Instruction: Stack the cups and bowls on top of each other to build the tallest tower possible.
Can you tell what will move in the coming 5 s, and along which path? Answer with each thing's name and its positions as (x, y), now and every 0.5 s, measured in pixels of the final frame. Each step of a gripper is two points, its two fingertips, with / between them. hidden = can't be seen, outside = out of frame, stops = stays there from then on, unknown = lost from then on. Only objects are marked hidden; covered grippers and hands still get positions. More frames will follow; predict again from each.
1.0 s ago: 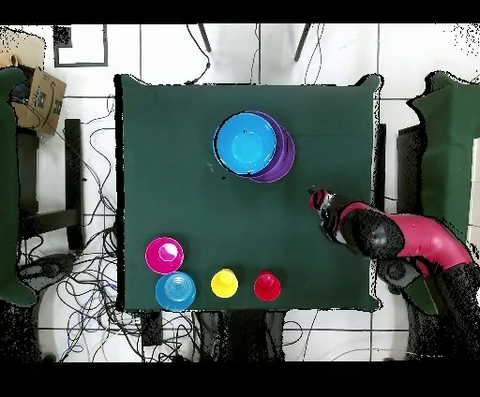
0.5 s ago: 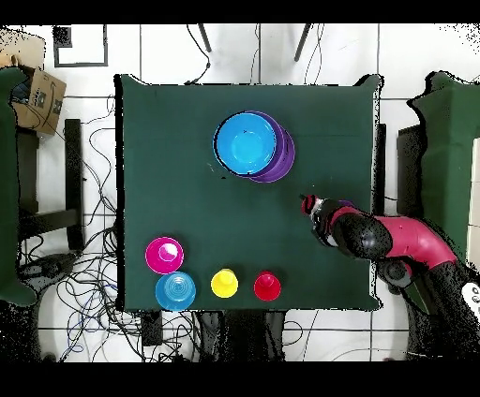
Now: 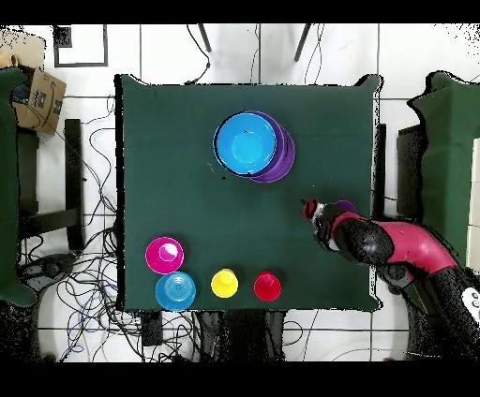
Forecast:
purple plastic cup: (342, 213) (346, 214) (350, 215) (373, 216) (373, 226) (372, 221) (373, 225) stops
gripper: (305, 201)/(316, 206) (321, 205)/(332, 210) (330, 215)/(341, 221) (331, 221)/(342, 227) (329, 227)/(341, 232) (333, 222)/(344, 228) (332, 220)/(344, 226) (308, 222)/(321, 227) (260, 237)/(274, 239) (241, 232)/(257, 235) (244, 212)/(259, 215)

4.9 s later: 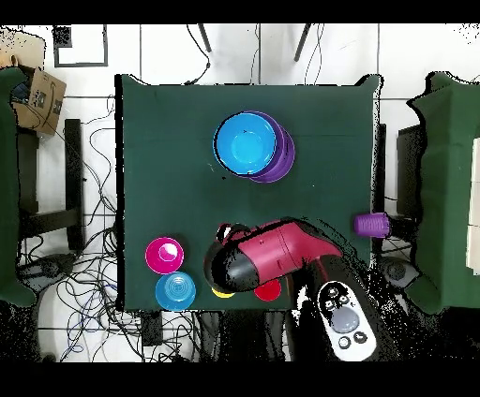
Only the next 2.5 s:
gripper: (240, 227)/(256, 230) (245, 210)/(261, 213) (256, 202)/(272, 206) (261, 198)/(277, 202) (253, 198)/(268, 202) (251, 195)/(267, 200)

